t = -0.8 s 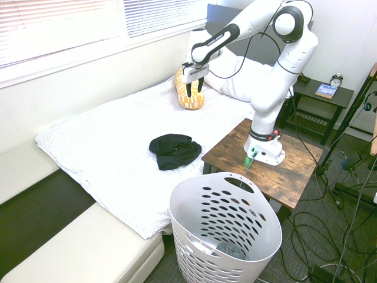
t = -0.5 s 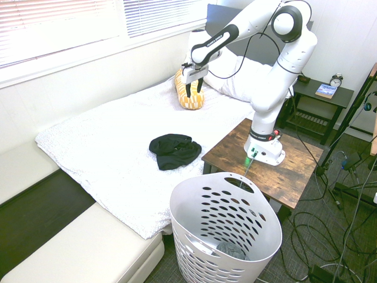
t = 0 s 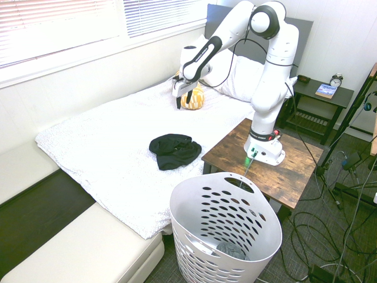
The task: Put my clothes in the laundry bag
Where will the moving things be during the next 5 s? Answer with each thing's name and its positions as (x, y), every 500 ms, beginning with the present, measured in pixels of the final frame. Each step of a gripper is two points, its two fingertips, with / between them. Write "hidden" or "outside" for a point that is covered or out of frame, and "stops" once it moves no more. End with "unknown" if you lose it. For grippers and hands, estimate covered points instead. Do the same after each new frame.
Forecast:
black garment: (175, 151) (175, 151) (175, 151) (176, 152) (176, 151) (175, 149) (174, 140) (173, 131) (190, 145) (211, 166) (232, 186)
robot gripper: (179, 109)/(188, 104) (176, 128)/(184, 122) (174, 146)/(180, 141) (173, 152)/(177, 148) (174, 149)/(176, 148) (173, 142)/(175, 140) (173, 119)/(174, 117) (173, 97)/(174, 95) (197, 112)/(197, 110) (227, 137)/(225, 135) (257, 162)/(254, 160)

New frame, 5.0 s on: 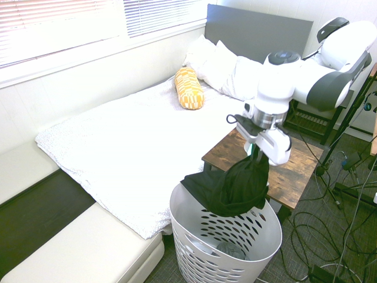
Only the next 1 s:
black garment: (232, 186) (221, 212) (209, 237)
robot gripper: (257, 162)/(254, 160) (246, 164)/(242, 157) (234, 165)/(231, 154)

